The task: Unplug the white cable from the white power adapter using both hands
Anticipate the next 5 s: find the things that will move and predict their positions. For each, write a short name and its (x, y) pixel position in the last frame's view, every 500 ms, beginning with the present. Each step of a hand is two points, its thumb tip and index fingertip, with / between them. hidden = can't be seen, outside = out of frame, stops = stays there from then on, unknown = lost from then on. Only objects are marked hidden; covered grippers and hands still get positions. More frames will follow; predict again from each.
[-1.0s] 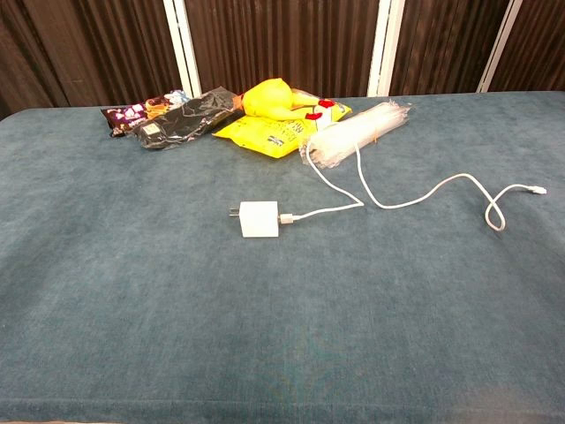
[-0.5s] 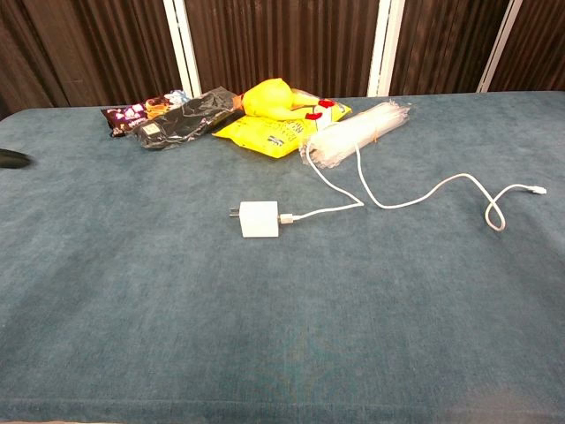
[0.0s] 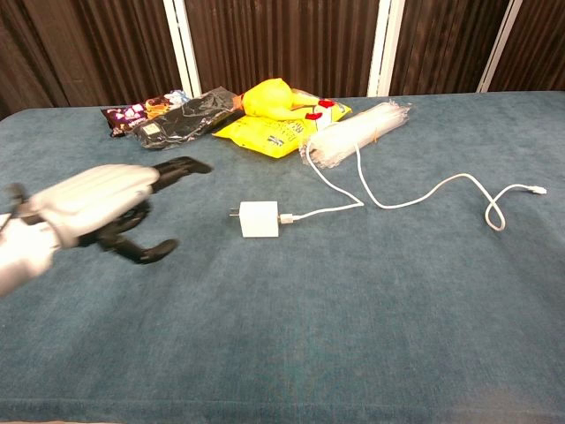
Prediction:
white power adapter: (259, 219) (259, 219) (259, 219) (264, 217) (264, 210) (253, 194) (242, 187) (245, 187) (243, 185) stops
white charging cable: (410, 187) (410, 187) (410, 187) (411, 186) (409, 187) (403, 190) stops
left robot hand: (177, 242)/(212, 170) (241, 248)/(266, 184) (254, 239)/(266, 200) (264, 231)/(269, 201) (268, 224)/(271, 191) (257, 210)/(261, 172) (247, 203)/(250, 165) (250, 203)/(253, 165) (248, 201)/(251, 163) stops
right robot hand: outside outside outside outside outside (386, 204)/(380, 173) (321, 179)/(322, 158) (305, 184)/(305, 163) (280, 191)/(282, 174) (276, 185)/(282, 173) (276, 181)/(285, 171)

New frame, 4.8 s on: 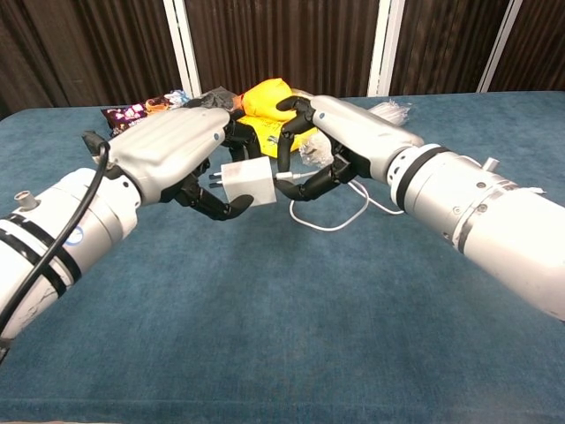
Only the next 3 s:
white power adapter: (247, 182) (243, 180) (220, 181) (206, 211) (206, 233) stops
white charging cable: (402, 193) (403, 194) (407, 198) (411, 204) stops
left robot hand: (252, 198)/(255, 160) (247, 195)/(250, 158) (223, 195)/(227, 161) (208, 223)/(213, 193) (200, 238)/(218, 192) (177, 211)/(207, 142) outside
right robot hand: (275, 183)/(283, 172) (278, 178)/(288, 169) (325, 190)/(333, 180) (365, 215)/(373, 206) (389, 227)/(377, 182) (433, 227)/(395, 135) outside

